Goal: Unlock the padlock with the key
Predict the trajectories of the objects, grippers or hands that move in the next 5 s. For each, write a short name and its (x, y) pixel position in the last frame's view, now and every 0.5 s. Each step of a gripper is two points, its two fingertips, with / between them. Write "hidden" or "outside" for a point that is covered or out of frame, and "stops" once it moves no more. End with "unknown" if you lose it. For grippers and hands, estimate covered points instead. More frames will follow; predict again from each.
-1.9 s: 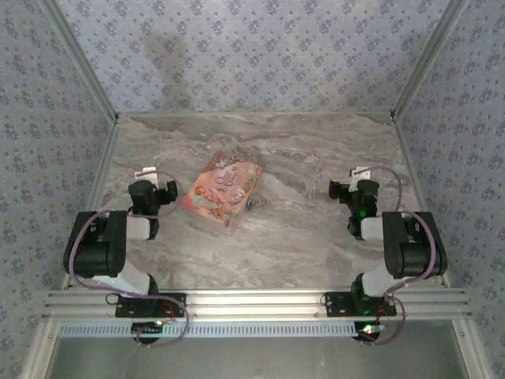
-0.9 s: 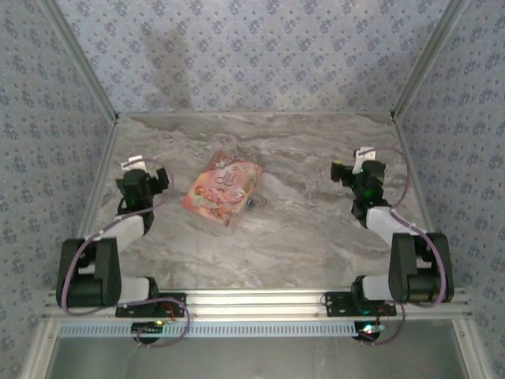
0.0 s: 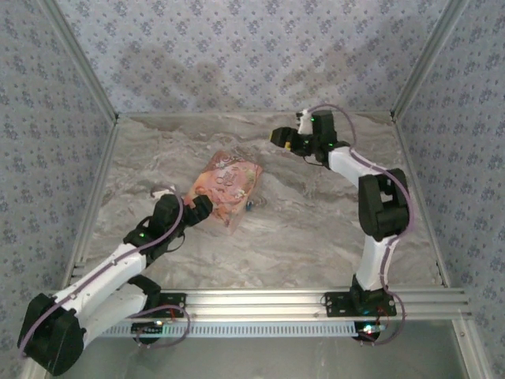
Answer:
pink illustrated box: (223, 191) (223, 191) (234, 190) (253, 196) (260, 192) (257, 185) stops
small blue padlock: (249, 205) (250, 204) (249, 212) (257, 223) (261, 219) (258, 211) (255, 209) hidden hidden hidden hidden
robot's left gripper: (185, 213)/(206, 200) (191, 211)/(211, 199) (196, 205)/(215, 194) (215, 194)/(232, 185) (227, 183)/(244, 176) (222, 175)/(239, 167) (217, 174)/(235, 166) (213, 175)/(232, 166) (207, 184)/(228, 179) (258, 213)/(279, 218) (269, 223)/(290, 229)
robot's right gripper: (270, 137)/(282, 143) (248, 158)/(258, 161) (257, 172)/(266, 175) (280, 197)/(290, 199) (288, 198)/(299, 201) (283, 186)/(293, 190) (278, 186)/(289, 189) (282, 187)/(297, 192) (321, 181)/(338, 188) (355, 201)/(368, 208) (350, 208)/(362, 215)

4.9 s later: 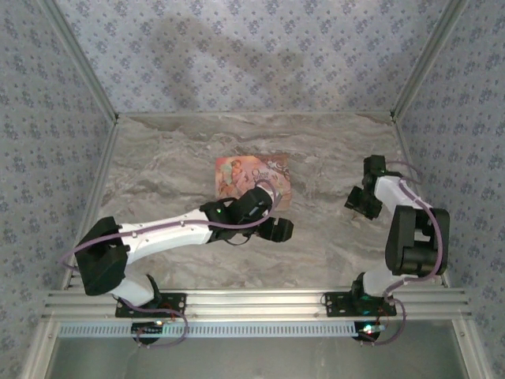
small silver keys: (353, 218) (353, 218) (354, 217) (351, 204) (329, 180) (304, 159) (285, 155) (277, 156) (275, 158) (275, 159) (273, 167)
robot's left gripper: (268, 223)/(289, 229) (270, 223)/(291, 228) (271, 225)/(291, 229) (267, 228)/(287, 231) (251, 203)/(271, 204) (226, 178)/(244, 175) (249, 156)/(262, 155) (263, 157)/(272, 157) (269, 158)/(275, 158) (273, 156)/(273, 156) (264, 161)/(264, 161)
robot's right gripper: (351, 208)/(362, 214) (350, 211)/(359, 216) (356, 214)/(357, 215) (353, 204)/(354, 204) (331, 179)/(332, 179) (305, 157)/(306, 157) (286, 152)/(287, 152) (279, 152)/(280, 152) (278, 152)/(278, 152) (278, 153)/(279, 153) (286, 165)/(298, 167)

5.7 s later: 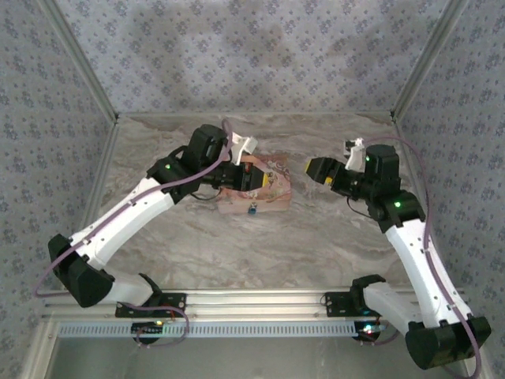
small silver keys: (270, 181) (274, 187) (277, 192) (277, 191) (278, 191) (279, 190) (269, 178) (274, 170) stops
robot's left gripper: (267, 181)/(267, 181) (270, 186)/(270, 186) (274, 191)/(274, 191) (275, 192)/(275, 192) (275, 192)/(275, 192) (273, 188)/(276, 189) (255, 175)/(265, 177) (262, 166)/(269, 166) (271, 166)/(274, 166) stops
robot's right gripper: (306, 166)/(320, 174) (295, 176)/(301, 177) (279, 184)/(284, 183) (278, 186)/(282, 184) (280, 186)/(281, 186) (282, 187)/(282, 187) (290, 172)/(290, 172) (280, 170)/(281, 170) stops

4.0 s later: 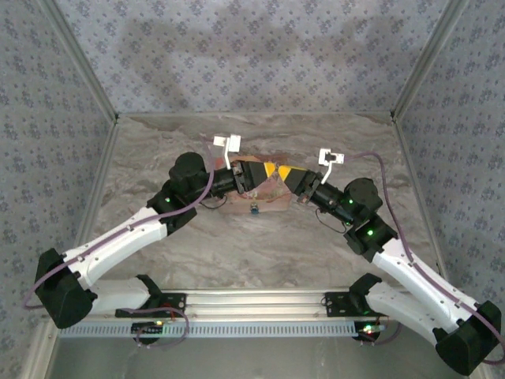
robot's right gripper: (281, 169)/(281, 169) (280, 168)/(281, 168) (280, 171)/(280, 171) (280, 171)/(281, 171) (280, 174)/(281, 174) (294, 178)/(298, 178) (284, 179)/(288, 176) (280, 179)/(282, 176) (283, 174)/(284, 171) stops

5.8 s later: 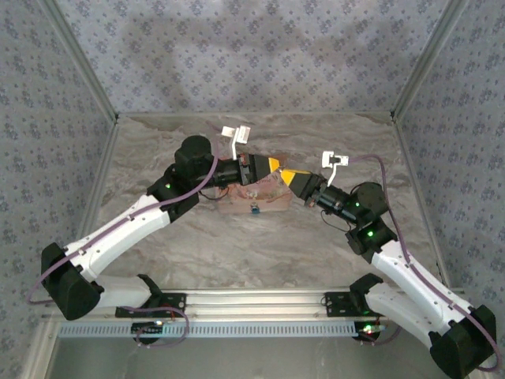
small silver keys: (280, 170) (292, 169) (298, 165) (287, 147) (275, 138) (276, 147) (278, 157) (279, 160) stops
robot's left gripper: (278, 163)/(278, 163) (276, 164)/(279, 163) (241, 200)/(254, 198) (234, 221)/(251, 220) (231, 218)/(251, 217) (230, 213)/(251, 212) (231, 212)/(253, 213) (240, 216)/(262, 220) (250, 215)/(269, 221) (257, 213)/(273, 219) (256, 211)/(267, 214)
robot's right gripper: (283, 173)/(283, 173) (285, 175)/(285, 174) (303, 167)/(303, 167) (288, 142)/(288, 142) (275, 137)/(275, 138) (273, 149)/(273, 149) (275, 153)/(275, 153) (275, 153)/(275, 153) (277, 152)/(278, 152) stops

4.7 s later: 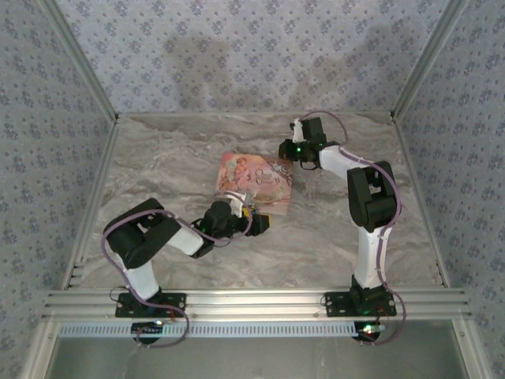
robot's left gripper: (255, 212)/(270, 216) (256, 212)/(267, 214) (254, 215)/(263, 218) (255, 214)/(265, 216) (255, 215)/(262, 216) (254, 215)/(264, 216) (258, 215)/(268, 217) (251, 216)/(258, 216) (251, 214)/(255, 214) (252, 212)/(258, 212) (256, 212)/(262, 212)

